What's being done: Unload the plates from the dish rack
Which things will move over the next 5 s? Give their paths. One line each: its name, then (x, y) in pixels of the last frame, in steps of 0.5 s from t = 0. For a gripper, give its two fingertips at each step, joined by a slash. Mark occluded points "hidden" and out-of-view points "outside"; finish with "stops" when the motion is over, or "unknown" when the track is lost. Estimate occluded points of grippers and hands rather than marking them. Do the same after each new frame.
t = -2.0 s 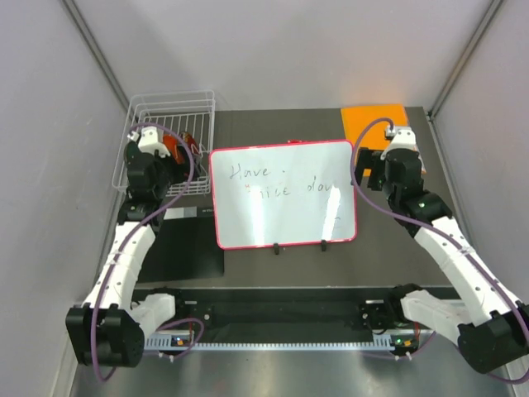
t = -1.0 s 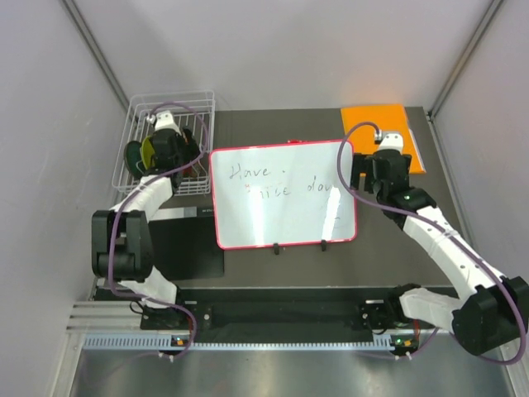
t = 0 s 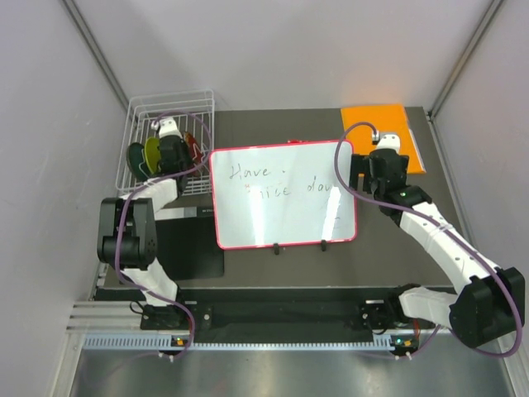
red floral plate: (192, 154) (182, 148) (185, 148) (200, 153) (252, 191) (278, 199) (277, 197) (285, 208) (294, 213) (327, 208) (395, 205)
robot's left gripper: (181, 153)/(183, 152) (172, 147)/(175, 146) (170, 140)/(173, 138) (170, 150)/(173, 149) (236, 186)/(238, 186) (265, 192)/(267, 192) (263, 190)/(266, 190) (273, 201)/(275, 201) (278, 207)/(280, 207) (265, 201)/(278, 202) (239, 188)/(261, 191)
robot's right gripper: (357, 177)/(389, 177) (357, 177)/(389, 179) (352, 174)/(383, 176) (331, 183)/(358, 182) (316, 188)/(340, 185) (303, 199)/(325, 196) (316, 197)/(340, 194) (300, 206)/(320, 202) (302, 213)/(305, 212) (350, 206)/(351, 206) (413, 211)/(414, 212)

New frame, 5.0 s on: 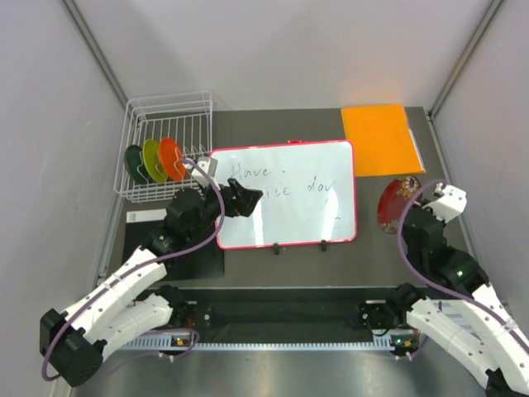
red floral plate: (400, 204) (417, 213) (394, 215) (396, 212) (396, 217) stops
orange plate: (172, 158) (172, 158) (172, 158) (172, 158) (172, 158) (172, 158) (172, 158) (172, 158) (172, 157) (170, 154) (165, 142)
robot's left gripper: (239, 189)/(261, 191) (237, 189)/(260, 191) (232, 187)/(256, 189) (220, 183)/(244, 182) (204, 180)/(227, 175) (190, 180)/(214, 171) (163, 169)/(186, 157) (155, 168)/(172, 157) (161, 159)/(164, 158) (159, 157)/(160, 156) (152, 146)/(153, 145)
robot's right gripper: (413, 211)/(415, 211) (428, 220)/(429, 220) (408, 222)/(408, 222) (408, 219)/(410, 222) (408, 220)/(417, 232) (429, 199)/(452, 221) (404, 195)/(428, 209) (395, 194)/(419, 206) (394, 194)/(417, 206) (387, 197)/(411, 207) (382, 200)/(407, 210)

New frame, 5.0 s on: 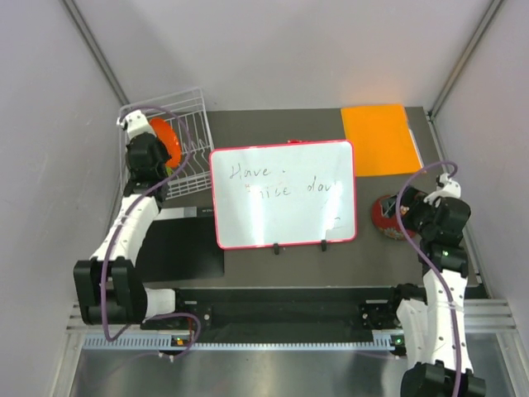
orange plate: (164, 142) (171, 140) (233, 185) (276, 205) (290, 205) (314, 199) (387, 186) (403, 202) (400, 205) (396, 211) (394, 213)
robot's left gripper: (152, 146)/(153, 145) (156, 146)/(157, 145) (219, 187)/(219, 186) (262, 201)/(262, 201) (276, 201)/(276, 201) (276, 199)/(286, 200) (237, 166)/(263, 169) (205, 163)/(233, 161) (198, 167)/(222, 162) (204, 170)/(227, 164) (190, 170)/(213, 162)
robot's right gripper: (382, 200)/(407, 210) (379, 193)/(405, 199) (366, 198)/(389, 201) (328, 205)/(348, 201) (306, 203)/(321, 200) (319, 200)/(319, 200) (413, 193)/(414, 193) (410, 215)/(410, 216) (412, 213)/(413, 214) (407, 215)/(414, 222) (408, 212)/(428, 231)

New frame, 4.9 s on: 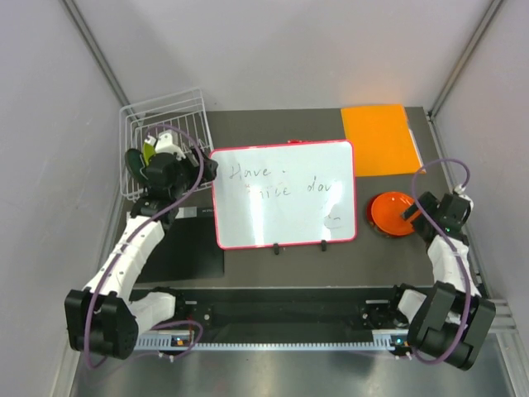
lime green plate: (156, 161) (156, 161) (156, 161) (157, 161) (158, 161) (162, 154) (177, 140) (211, 149) (258, 178) (292, 198) (325, 194)
dark teal plate: (139, 167) hidden (139, 167) (139, 167) hidden hidden hidden hidden (150, 172) stops
robot's left gripper: (192, 171)/(215, 163) (164, 152)/(187, 140) (137, 159)/(154, 145) (143, 162)/(152, 155) (147, 168)/(147, 168) (152, 164)/(153, 164) (162, 148)/(163, 148) (188, 149)/(189, 148) (247, 196)/(248, 196) (273, 201)/(273, 201) (272, 199)/(285, 201)
robot's right gripper: (405, 213)/(425, 231) (423, 196)/(446, 216) (412, 196)/(435, 213) (408, 196)/(430, 213) (405, 196)/(427, 212) (401, 199)/(425, 215) (404, 195)/(430, 211) (383, 191)/(408, 199) (342, 190)/(363, 190) (308, 196)/(327, 194) (326, 192)/(327, 192)

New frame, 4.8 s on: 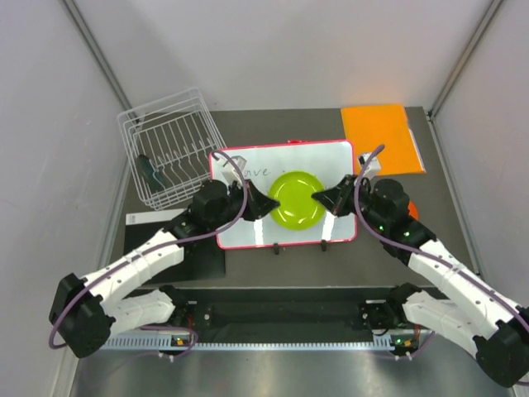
lime green plate: (297, 200) (368, 184) (389, 195) (395, 211) (391, 212) stops
robot's left gripper: (278, 203)/(278, 203) (254, 180)/(276, 184) (218, 171)/(246, 171) (205, 170)/(231, 168) (190, 171)/(214, 165) (183, 173)/(206, 163) (144, 166)/(163, 151) (133, 170)/(149, 156) (136, 176)/(150, 165) (141, 176)/(145, 173) (143, 174)/(146, 172)
robot's right gripper: (315, 194)/(315, 194) (386, 184)/(387, 184) (425, 206)/(425, 206) (412, 216)/(413, 217) (407, 212)/(413, 218) (405, 207)/(426, 226) (415, 189)/(440, 208) (399, 196)/(423, 212) (396, 196)/(419, 212) stops

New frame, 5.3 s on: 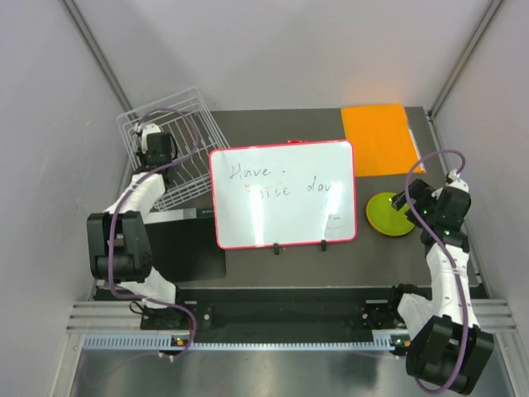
dark teal plate: (164, 160) (166, 151) (168, 142) (225, 156) (272, 181) (304, 197) (316, 203) (310, 197) (356, 194) (394, 195) (400, 203)
robot's left gripper: (149, 171)/(153, 170) (142, 161)/(147, 160) (150, 144)/(155, 143) (203, 150)/(206, 150) (263, 182)/(266, 182) (287, 190)/(289, 190) (299, 195)/(301, 195) (294, 183)/(300, 184) (274, 173)/(295, 178) (245, 164)/(272, 167) (218, 170)/(243, 167)
robot's right gripper: (395, 198)/(418, 213) (396, 199)/(419, 215) (398, 195)/(423, 211) (386, 196)/(409, 208) (373, 191)/(393, 198) (335, 194)/(354, 196) (324, 194)/(330, 194) (329, 193)/(329, 193) (380, 192)/(381, 192) (419, 195)/(419, 196) (418, 210)/(419, 211)

